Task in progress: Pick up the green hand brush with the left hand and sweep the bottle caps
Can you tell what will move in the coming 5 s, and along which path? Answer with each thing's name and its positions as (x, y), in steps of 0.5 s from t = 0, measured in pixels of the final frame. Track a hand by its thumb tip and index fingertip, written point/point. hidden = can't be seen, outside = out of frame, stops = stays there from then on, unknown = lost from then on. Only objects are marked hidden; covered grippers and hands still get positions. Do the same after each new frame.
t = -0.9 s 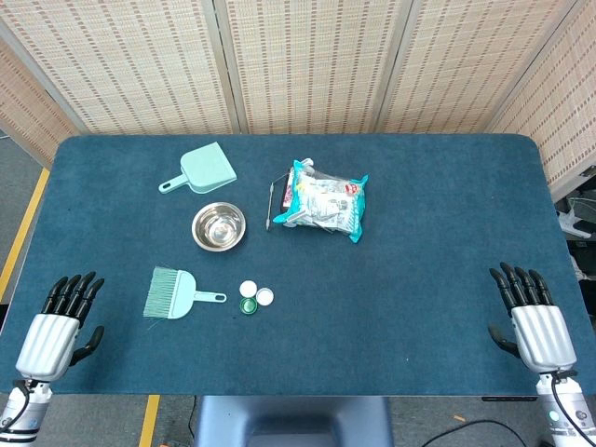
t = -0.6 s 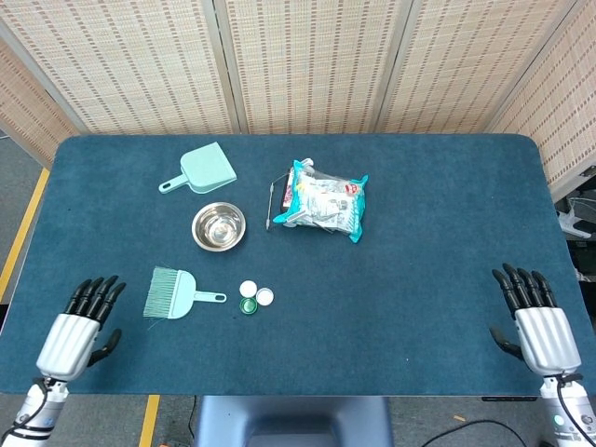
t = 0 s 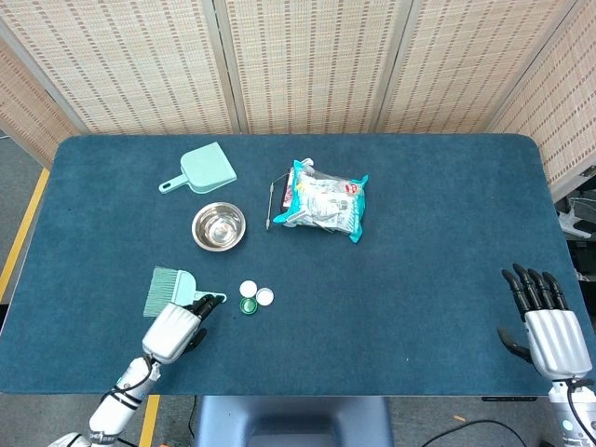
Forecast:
green hand brush: (179, 293) (179, 293) (179, 293) (176, 295) (202, 289) (218, 289) (248, 300) (279, 316) (263, 295) (253, 295) (269, 308)
white rimmed bottle cap: (264, 296) (264, 296) (264, 296) (264, 296) (264, 296) (264, 296) hidden (277, 296) (277, 296) (277, 296) hidden
green bottle cap: (249, 305) (249, 305) (249, 305) (249, 305) (249, 305) (249, 305) hidden hidden (277, 320) stops
left robot hand: (205, 331)/(221, 299) (215, 314)/(227, 291) (210, 307)/(222, 288) (208, 306)/(217, 289) (222, 297)/(225, 279) (229, 291)/(230, 274) (261, 305)/(263, 289) (294, 321)/(296, 305) (281, 302)/(281, 290) (271, 295)/(271, 283) (287, 307)/(287, 295)
right robot hand: (499, 329)/(504, 271) (503, 332)/(507, 272) (503, 332)/(508, 273) (503, 332)/(508, 273) (504, 334)/(509, 275) (505, 335)/(509, 276) (504, 337)/(509, 276) (507, 337)/(511, 276) (509, 337)/(514, 276) stops

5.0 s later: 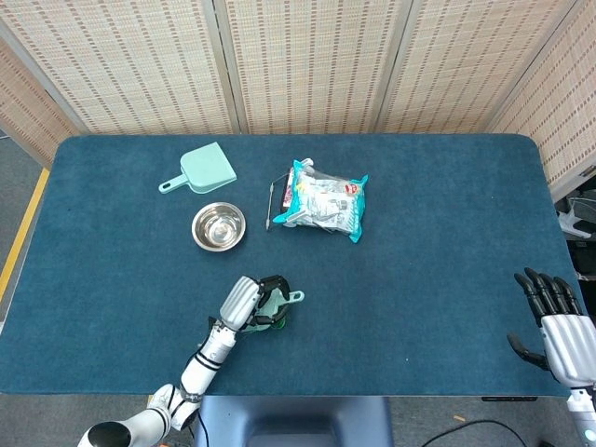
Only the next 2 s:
green hand brush: (269, 308) (292, 322) (246, 287) (199, 285) (185, 291)
left robot hand: (287, 307)/(287, 295) (309, 325)/(310, 313) (264, 297)/(264, 286) (224, 297)/(225, 287) (209, 300)/(224, 262)

